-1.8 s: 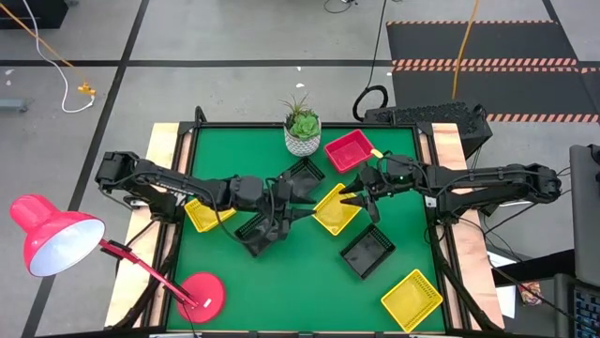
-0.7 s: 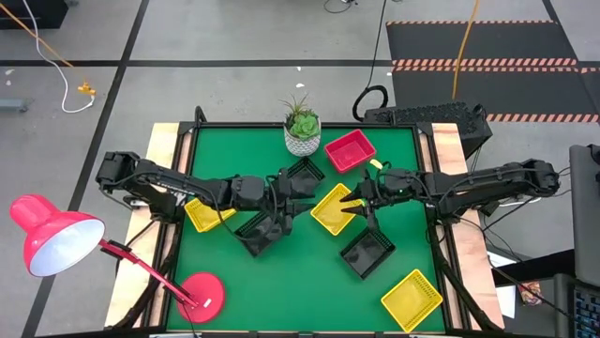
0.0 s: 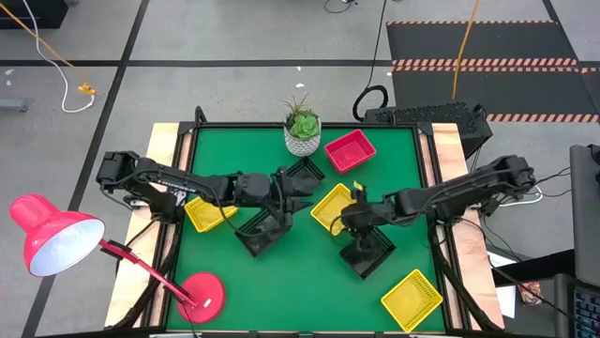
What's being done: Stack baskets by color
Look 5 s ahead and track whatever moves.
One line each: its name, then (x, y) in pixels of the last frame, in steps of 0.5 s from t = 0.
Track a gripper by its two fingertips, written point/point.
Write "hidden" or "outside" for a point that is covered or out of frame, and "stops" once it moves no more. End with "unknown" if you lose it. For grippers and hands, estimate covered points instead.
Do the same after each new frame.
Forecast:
yellow plastic basket: (337, 208) (337, 208) (337, 208) (337, 208) (342, 214) (346, 217) (348, 218) (349, 218) (348, 217) (348, 217) (345, 213)
robot's left gripper: (312, 195)/(313, 204) (308, 187)/(310, 195) (308, 177)/(310, 185) (309, 179)/(310, 187) stops
robot's right gripper: (340, 228)/(340, 219) (348, 224)/(347, 216) (346, 222)/(345, 214) (344, 220)/(342, 206) (345, 221)/(343, 210) (345, 213)/(344, 207) (339, 202)/(337, 191) (346, 207)/(344, 195) (352, 205)/(351, 193) (348, 219)/(346, 208) (345, 213)/(344, 202)

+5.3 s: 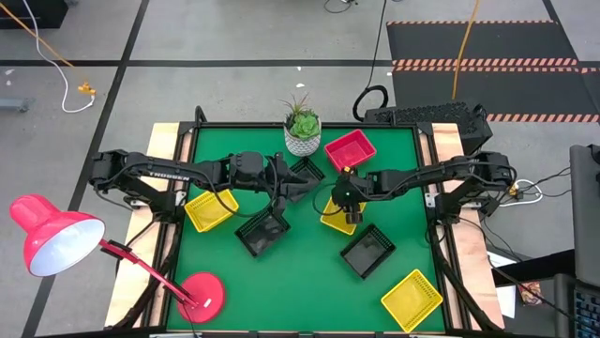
yellow plastic basket: (343, 210) (342, 208) (343, 208) (345, 204) (349, 205) (364, 229) (393, 265) (410, 289) (413, 289) (418, 297) (422, 300)
yellow plastic basket: (412, 300) (412, 300) (412, 300) (412, 300) (412, 300) (412, 300) (412, 300) (414, 302) (420, 309) (423, 311) (424, 305)
robot's right gripper: (337, 202)/(336, 191) (344, 209)/(342, 197) (362, 218)/(357, 207) (357, 217)/(354, 211) (355, 208)/(355, 208) (385, 254)/(385, 254) (418, 295)/(418, 295) (429, 307)/(428, 306) (431, 301)/(431, 300) (434, 318)/(434, 317) (445, 324)/(444, 324)

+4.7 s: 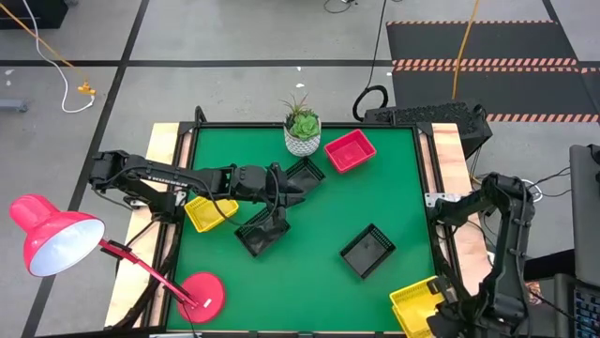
yellow plastic basket: (419, 302) (424, 299) (415, 289) (412, 285) (414, 285) stops
yellow plastic basket: (423, 311) (425, 300) (416, 290) (412, 286) (414, 286) stops
black plastic basket: (367, 251) (367, 251) (367, 251) (367, 251) (367, 251) (367, 251) (364, 247) (343, 222) (312, 184) (300, 177) (301, 177)
robot's left gripper: (303, 192)/(304, 200) (304, 192)/(305, 200) (304, 192)/(305, 200) (304, 192)/(305, 200) (304, 192)/(305, 200) (302, 198)/(303, 206) (304, 197)/(305, 205) (295, 188)/(296, 197) (287, 174)/(288, 183) (271, 166)/(272, 175) (272, 172)/(273, 181)
robot's right gripper: (441, 322)/(440, 322) (442, 315)/(442, 314) (427, 307)/(427, 306) (423, 302)/(421, 297) (383, 268)/(380, 260) (374, 272)/(370, 262) (368, 265)/(367, 263) (343, 240)/(343, 240) (315, 199)/(315, 199) (301, 191)/(301, 191) (305, 188)/(305, 188)

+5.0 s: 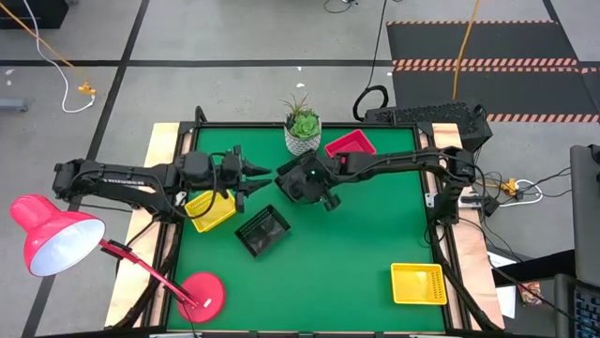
robot's left gripper: (272, 172)/(273, 181) (272, 177)/(272, 185) (272, 177)/(272, 185) (271, 175)/(272, 183) (271, 177)/(272, 185) (271, 177)/(272, 185) (259, 178)/(263, 183) (252, 206)/(257, 211) (240, 213)/(245, 218) (238, 213)/(244, 218) (242, 218)/(247, 223)
robot's right gripper: (305, 188)/(305, 188) (306, 191)/(306, 191) (306, 197)/(303, 191) (290, 233)/(285, 224) (286, 240)/(282, 232) (278, 236)/(275, 228) (279, 236)/(277, 228) (300, 209)/(300, 200) (333, 189)/(335, 179) stops

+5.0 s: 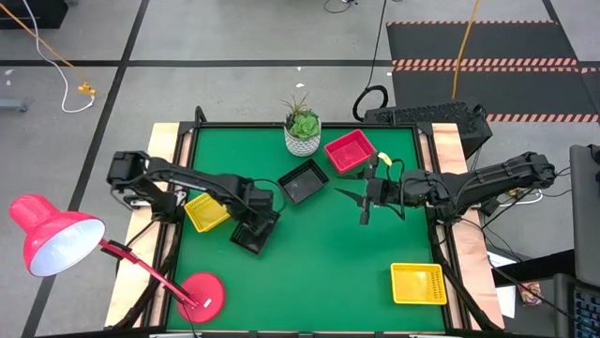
black plastic basket: (255, 228) (258, 231) (280, 217) (296, 178) stops
robot's left gripper: (242, 218)/(247, 223) (249, 221)/(249, 222) (274, 208)/(274, 208) (290, 165)/(290, 165) (293, 168)/(293, 168) (289, 165)/(291, 171) (301, 173)/(304, 180) (290, 179)/(293, 186) (253, 191)/(256, 199) (231, 202)/(236, 209) (220, 211)/(225, 217)
robot's right gripper: (336, 188)/(338, 178) (336, 188)/(338, 178) (336, 188)/(338, 178) (336, 188)/(338, 178) (336, 190)/(338, 180) (336, 190)/(338, 180) (336, 190)/(338, 180) (336, 190)/(338, 181) (341, 189)/(342, 180) (346, 195)/(347, 185) (345, 195)/(347, 185)

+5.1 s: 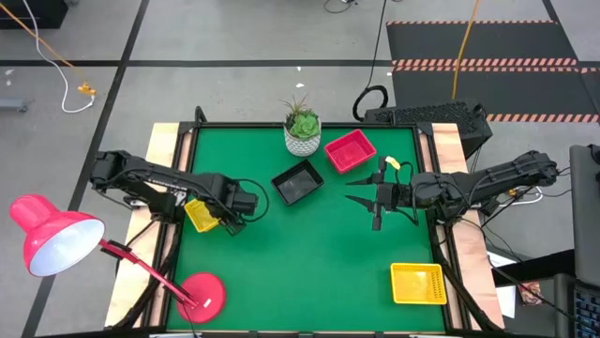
yellow plastic basket: (211, 207) (211, 207) (213, 209) (215, 210) (229, 212) (267, 222) (290, 244) (294, 249) (298, 265) (303, 271) (307, 273)
robot's left gripper: (219, 211)/(224, 218) (220, 216)/(225, 222) (229, 216)/(233, 223) (222, 218)/(227, 224) (233, 227)/(234, 227) (271, 234)/(271, 235) (276, 258)/(276, 258) (278, 258)/(277, 258) (277, 268)/(277, 269) (286, 271)/(286, 271) (291, 267)/(290, 269)
robot's right gripper: (345, 195)/(347, 185) (349, 200)/(349, 191) (357, 233)/(357, 224) (362, 244)/(361, 235) (372, 239)/(372, 230) (368, 239)/(366, 230) (339, 253)/(334, 244) (320, 257)/(315, 249) (317, 267)/(311, 259) (321, 282)/(314, 274) (316, 283)/(315, 283)

